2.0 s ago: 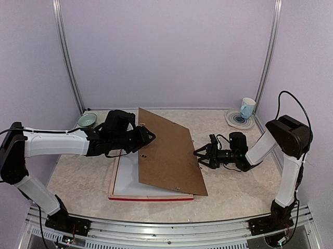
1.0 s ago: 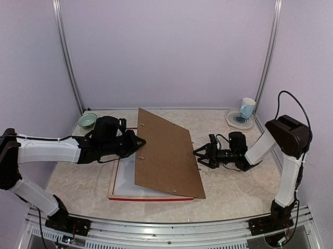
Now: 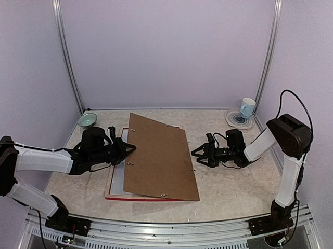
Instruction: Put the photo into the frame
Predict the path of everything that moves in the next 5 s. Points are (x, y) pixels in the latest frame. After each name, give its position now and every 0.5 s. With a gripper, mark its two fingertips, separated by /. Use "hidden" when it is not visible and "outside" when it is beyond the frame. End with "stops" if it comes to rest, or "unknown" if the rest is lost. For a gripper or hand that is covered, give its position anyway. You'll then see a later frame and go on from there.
brown backing board: (160, 157) (159, 157) (158, 158) (156, 160) (156, 162) (157, 163) (157, 163) (161, 162) (176, 162) (184, 161) (185, 161)
red-edged wooden picture frame: (149, 160) (149, 160) (148, 160) (147, 159) (147, 159) (147, 159) (148, 159) (152, 159) (165, 158) (173, 158) (174, 158)
robot's left gripper: (134, 148)/(134, 148) (133, 150)/(134, 149) (131, 151)/(132, 151) (125, 159)/(129, 157) (122, 164)/(126, 161) (119, 166)/(129, 159) (108, 159)/(120, 150) (114, 160)/(125, 152) (129, 162)/(141, 155) (139, 159)/(152, 153) (140, 160)/(152, 153)
robot's right gripper: (192, 154)/(198, 161) (190, 152)/(195, 159) (187, 152)/(193, 159) (184, 153)/(189, 160) (184, 155)/(188, 162) (184, 156)/(187, 163) (184, 156)/(187, 163) (185, 156)/(189, 163) (199, 149)/(205, 156) (205, 150)/(212, 155) (209, 154)/(220, 157)

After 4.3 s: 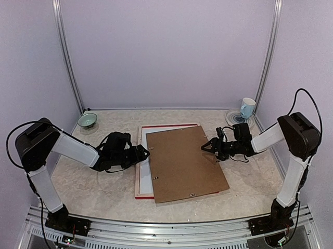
robot's right gripper: (203, 149)/(210, 155) (208, 151)/(217, 156) (210, 161)/(222, 162) (211, 163)/(225, 163) (219, 149)/(234, 150) (221, 155)/(237, 154) (221, 159)/(236, 158) (219, 161)/(235, 160) (221, 157)/(237, 155) (221, 161)/(237, 159) (220, 163)/(236, 161)

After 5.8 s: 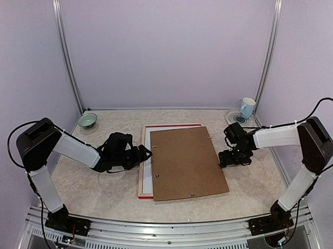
robot's right gripper: (221, 164)/(238, 161) (219, 153)/(235, 151) (213, 143)/(228, 142) (212, 138)/(227, 137) (211, 135)/(226, 135) (211, 133)/(226, 133) (221, 139)/(234, 144) (216, 145)/(224, 152) (214, 148)/(220, 155) (213, 152)/(217, 156) (214, 156)/(214, 157)

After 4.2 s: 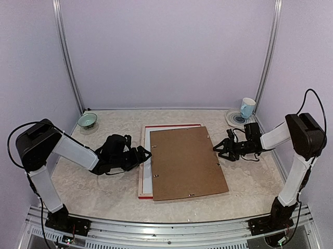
brown backing board: (185, 161) (185, 161) (184, 160) (184, 160) (183, 159) (181, 156) (178, 155) stops
robot's right gripper: (214, 149)/(219, 155) (213, 154)/(215, 157) (214, 155)/(214, 156) (214, 154)/(214, 154) (213, 152)/(213, 152) (209, 149)/(209, 149) (207, 149)/(207, 149) (205, 149)/(205, 149) (203, 148)/(205, 151) (201, 147)/(206, 150) (199, 147)/(206, 149)

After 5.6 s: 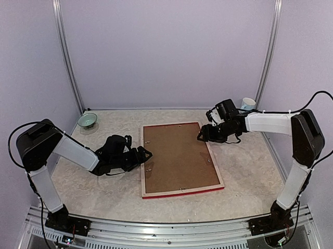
robot's left gripper: (140, 162)/(151, 155) (140, 162)/(151, 155) (137, 163)/(149, 157) (134, 164)/(148, 161) (137, 165)/(150, 163) (138, 167)/(150, 167) (138, 169)/(150, 170) (139, 169)/(150, 170) (140, 169)/(151, 170) stops
robot's right gripper: (198, 139)/(208, 140) (197, 139)/(214, 140) (199, 144)/(216, 145) (205, 144)/(219, 145) (208, 145)/(221, 146) stops

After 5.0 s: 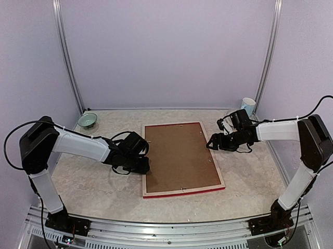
robot's left gripper: (142, 169)/(149, 169) (142, 168)/(148, 169) (138, 168)/(147, 168) (135, 163)/(145, 163) (135, 167)/(145, 167) (137, 167)/(145, 167) (140, 167)/(144, 167) (136, 166)/(145, 166) (139, 167)/(147, 167) (139, 167)/(145, 168) (140, 167)/(144, 167)

